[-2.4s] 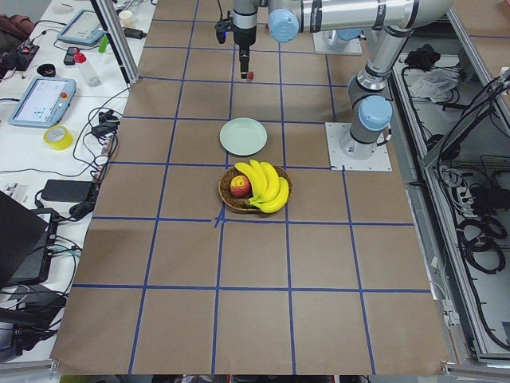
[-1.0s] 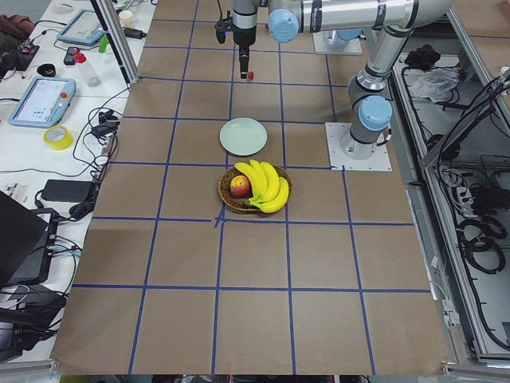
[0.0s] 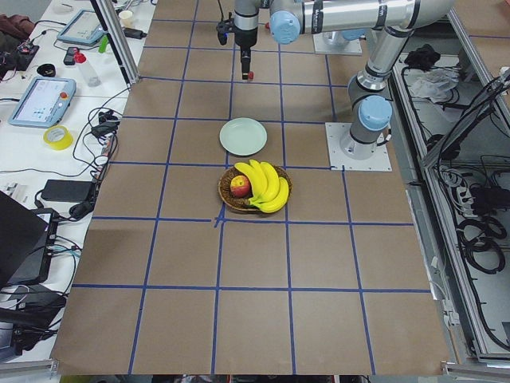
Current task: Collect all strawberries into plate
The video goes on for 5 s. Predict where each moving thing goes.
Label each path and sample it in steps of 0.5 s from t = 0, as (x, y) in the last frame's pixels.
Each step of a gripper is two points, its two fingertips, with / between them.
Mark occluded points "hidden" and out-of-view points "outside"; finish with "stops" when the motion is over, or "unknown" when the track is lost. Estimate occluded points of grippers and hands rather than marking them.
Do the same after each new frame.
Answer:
red strawberry: (250, 76) (250, 76) (250, 76) (250, 76) (250, 76) (250, 79) (250, 90) (250, 100) (253, 102) stops
robot's left gripper: (245, 80)/(245, 65) (246, 80)/(245, 65) (247, 82)/(246, 66) (248, 82)/(247, 67) (248, 82)/(247, 67) (247, 82)/(246, 67) (246, 84)/(245, 69) (245, 87)/(243, 72) (243, 93)/(241, 77) (238, 92)/(236, 76) (242, 102)/(241, 87)
robot's right gripper: (239, 16)/(240, 5) (252, 57)/(254, 45) (253, 71)/(255, 60) (250, 77)/(251, 66) (250, 78)/(251, 72) (247, 78)/(248, 74) (246, 91)/(247, 88) (247, 100)/(248, 96) (248, 89)/(251, 79) (234, 55)/(238, 44) (237, 42)/(240, 31)

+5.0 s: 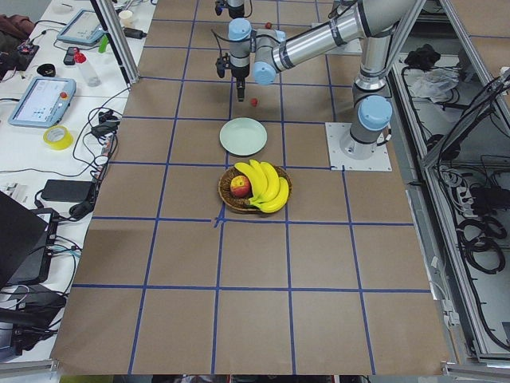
red strawberry: (254, 102) hidden hidden hidden hidden hidden hidden hidden hidden (239, 146) (242, 145)
robot's left gripper: (241, 101)/(241, 86) (251, 108)/(250, 94) (253, 110)/(252, 95) (254, 109)/(253, 97) (255, 107)/(254, 101) (248, 101)/(248, 95) (228, 103)/(227, 96) (229, 127)/(229, 120) (230, 132)/(230, 118) (228, 113)/(228, 96) (235, 86)/(232, 69)
robot's right gripper: (237, 43)/(240, 31) (242, 44)/(245, 33) (245, 48)/(248, 39) (246, 45)/(247, 43) (244, 46)/(246, 39) (240, 45)/(242, 38) (240, 45)/(242, 38) (241, 45)/(243, 39) (245, 46)/(246, 40) (244, 43)/(244, 40) (244, 53)/(245, 50)

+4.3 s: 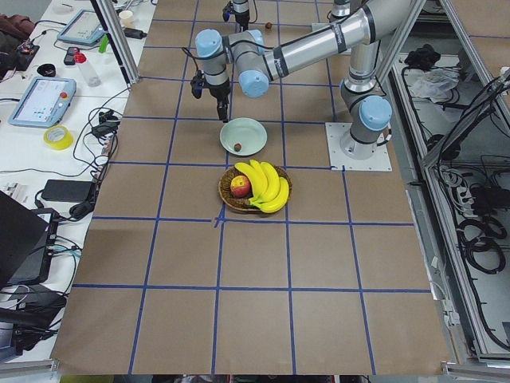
robot's left gripper: (227, 123)/(227, 105) (232, 97)/(230, 80) (238, 79)/(235, 63) (242, 81)/(239, 66) (244, 82)/(241, 66) (245, 83)/(242, 67) (249, 87)/(245, 71) (247, 86)/(245, 69) (252, 91)/(250, 76) (259, 95)/(255, 81) (265, 100)/(261, 87)
robot's right gripper: (245, 44)/(246, 41) (244, 45)/(245, 42) (246, 67)/(247, 64) (248, 90)/(248, 87) (247, 93)/(249, 88) (248, 76)/(249, 65) (250, 43)/(252, 30) (259, 31)/(261, 17) (266, 26)/(269, 13) (270, 28)/(272, 16) (268, 30)/(270, 19)

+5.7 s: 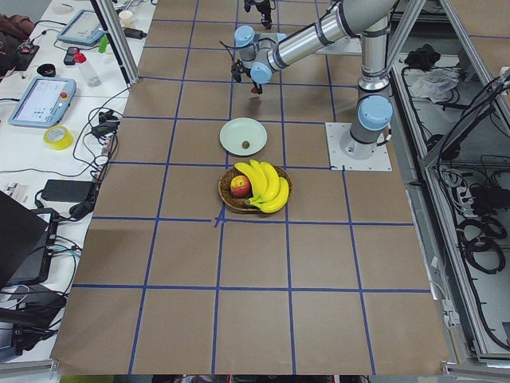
red strawberry: (254, 90) (244, 102) (233, 115) (233, 124) (244, 130) (251, 134) stops
red strawberry: (269, 26) (263, 25) (258, 24) hidden hidden hidden hidden (244, 99) stops
robot's left gripper: (261, 94)/(260, 90) (244, 92)/(243, 87) (233, 116)/(232, 112) (239, 126)/(238, 121) (241, 116)/(236, 101) (242, 107)/(237, 92) (242, 107)/(236, 92) (237, 94)/(231, 78) (229, 90)/(229, 74) (241, 98)/(243, 82) (243, 104)/(244, 88)
robot's right gripper: (269, 29)/(270, 23) (269, 28)/(270, 24) (264, 24)/(264, 20) (249, 42)/(249, 38) (244, 76)/(245, 73) (247, 94)/(248, 91) (247, 95)/(250, 88) (243, 67)/(247, 57) (239, 28)/(242, 16) outside outside

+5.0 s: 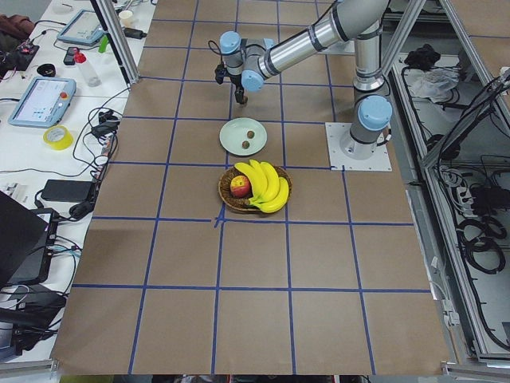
red strawberry: (244, 99) hidden hidden hidden hidden (248, 126) stops
robot's left gripper: (243, 104)/(244, 88) (245, 105)/(247, 91) (247, 101)/(248, 97) (236, 97)/(236, 92) (233, 119)/(233, 114) (239, 131)/(240, 123) (233, 124)/(233, 106) (227, 99)/(224, 81) (232, 73)/(231, 57) (234, 65)/(233, 49) (235, 65)/(234, 49)

